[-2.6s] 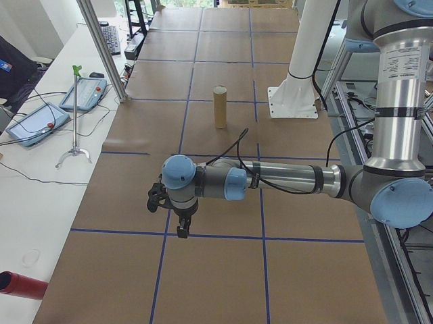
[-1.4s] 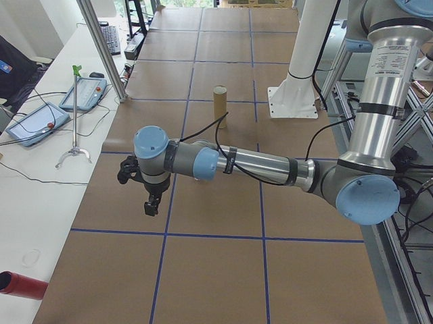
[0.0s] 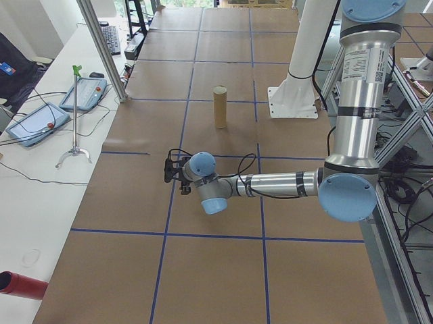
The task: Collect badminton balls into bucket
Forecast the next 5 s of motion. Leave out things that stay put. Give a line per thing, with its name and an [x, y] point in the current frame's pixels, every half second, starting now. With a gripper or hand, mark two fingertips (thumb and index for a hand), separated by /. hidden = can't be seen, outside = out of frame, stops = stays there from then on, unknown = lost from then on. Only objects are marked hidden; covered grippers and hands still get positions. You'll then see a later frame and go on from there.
white shuttlecock: hidden hidden [200, 174] [200, 173] [201, 172] [206, 159] [211, 146] [214, 130] [212, 99] [215, 91] [217, 83]
black robot gripper: [184, 194]/[186, 189] [191, 188]/[193, 183] [199, 183]/[200, 177] [202, 178]/[203, 174] [204, 175]/[205, 172] [208, 159]/[209, 156] [212, 144]/[213, 141] [214, 128]/[215, 124] [210, 96]/[212, 92] [213, 87]/[214, 84] [216, 78]/[216, 75]
person's hand with wristwatch: outside outside [20, 42]/[16, 47] [22, 40]/[19, 45] [25, 36]/[23, 42] [23, 36]/[21, 41] [22, 36]/[20, 41] [25, 36]/[22, 39] [26, 34]/[23, 36] [25, 33]/[22, 32] [25, 31]/[21, 29]

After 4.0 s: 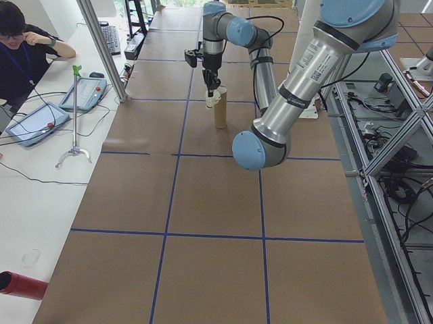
white shuttlecock: [212, 99] [215, 91] [217, 83] [218, 81] [218, 83] [219, 86] stops
black robot gripper: [210, 96]/[212, 92] [213, 87]/[214, 84] [216, 78]/[216, 75] [217, 76]/[217, 73] [218, 77]/[218, 74] [219, 78]/[217, 75] [220, 78]/[216, 74] [212, 83]/[209, 77] [191, 97]/[191, 91] [173, 116]/[177, 111] [180, 170]/[183, 165]
person's hand with wristwatch: [26, 34]/[23, 36] [25, 33]/[22, 32] [25, 31]/[21, 29] [24, 31]/[20, 28] [23, 32]/[19, 29] [21, 33]/[18, 30] [22, 32]/[18, 28] [23, 32]/[18, 28] [24, 33]/[20, 32] [25, 34]/[21, 36] [24, 34]/[20, 36]

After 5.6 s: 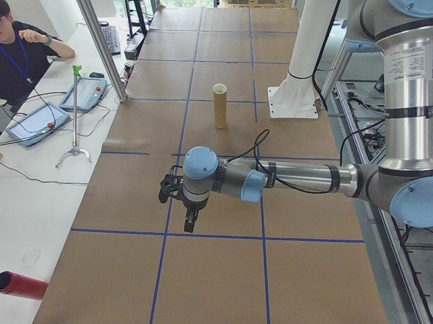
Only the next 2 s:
black robot gripper: [188, 232]/[190, 227] [198, 240]/[199, 236] [204, 246]/[206, 241] stops
person's hand with wristwatch: [22, 34]/[19, 36] [20, 34]/[16, 29] [25, 39]/[22, 29] [47, 53]/[50, 49] [70, 67]/[78, 70]

